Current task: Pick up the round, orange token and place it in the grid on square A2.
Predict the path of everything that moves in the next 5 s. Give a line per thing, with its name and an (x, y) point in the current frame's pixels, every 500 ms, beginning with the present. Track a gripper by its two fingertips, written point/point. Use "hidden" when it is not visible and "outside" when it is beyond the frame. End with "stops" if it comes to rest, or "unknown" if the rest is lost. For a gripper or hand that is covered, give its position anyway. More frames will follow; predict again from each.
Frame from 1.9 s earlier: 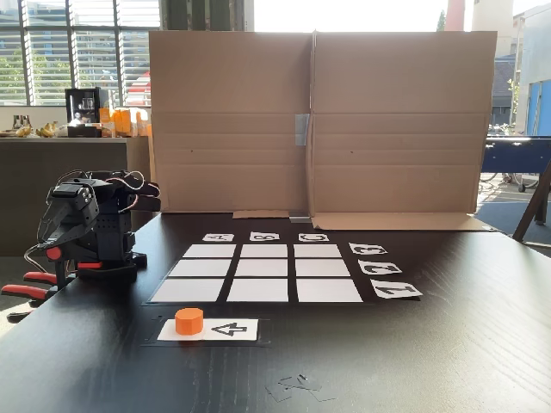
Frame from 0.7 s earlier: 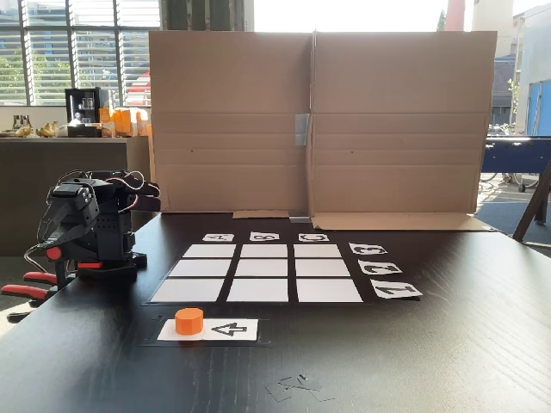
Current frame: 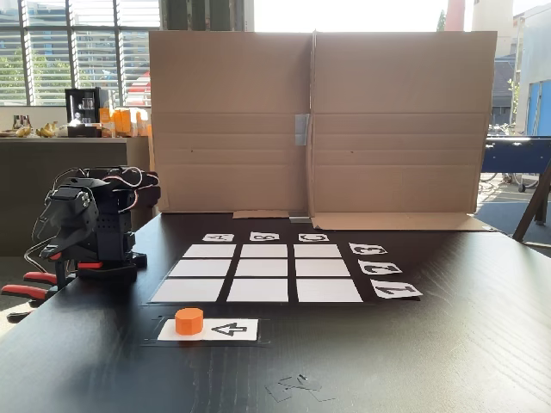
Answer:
orange token: (189, 321) (189, 321) (189, 321) (189, 321) (189, 321) (189, 321) (189, 321) (189, 321) (190, 320) (174, 311) (170, 261)
black robot gripper: (41, 256)/(34, 240) (71, 245)/(71, 239) (78, 195)/(77, 191) (119, 228)/(119, 227) (159, 262)/(161, 262) (173, 282)/(169, 284) (182, 302)/(177, 310) (188, 319)/(184, 331) (190, 323)/(187, 334) (174, 316)/(171, 325) (165, 266)/(174, 270)

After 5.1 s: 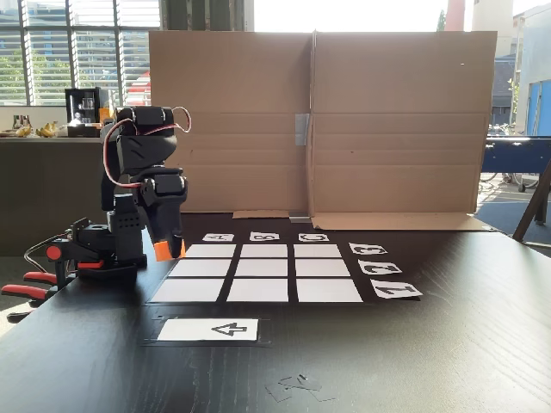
orange token: (170, 250) (185, 231) (200, 212) (204, 219) (203, 238) (203, 254) (201, 261) stops
black robot gripper: (164, 254)/(176, 257) (178, 238)/(194, 236) (192, 222)/(213, 215) (196, 229)/(216, 220) (196, 247)/(213, 239) (197, 263)/(213, 256) (194, 270)/(211, 263) (194, 272)/(221, 255) (222, 237)/(253, 206) (225, 184)/(254, 143) (104, 88)/(111, 63)

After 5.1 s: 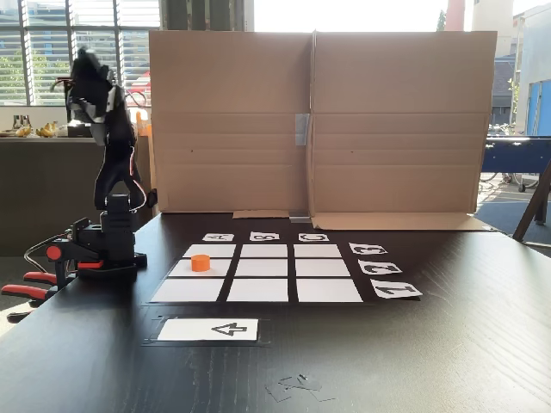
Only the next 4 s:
black robot gripper: (79, 69)/(83, 47) (38, 168)/(39, 160) (47, 230)/(47, 224) (35, 244)/(35, 237) (31, 244)/(31, 237) (31, 245)/(30, 234) (30, 248)/(28, 231) (30, 248)/(31, 239) (30, 248)/(31, 239)

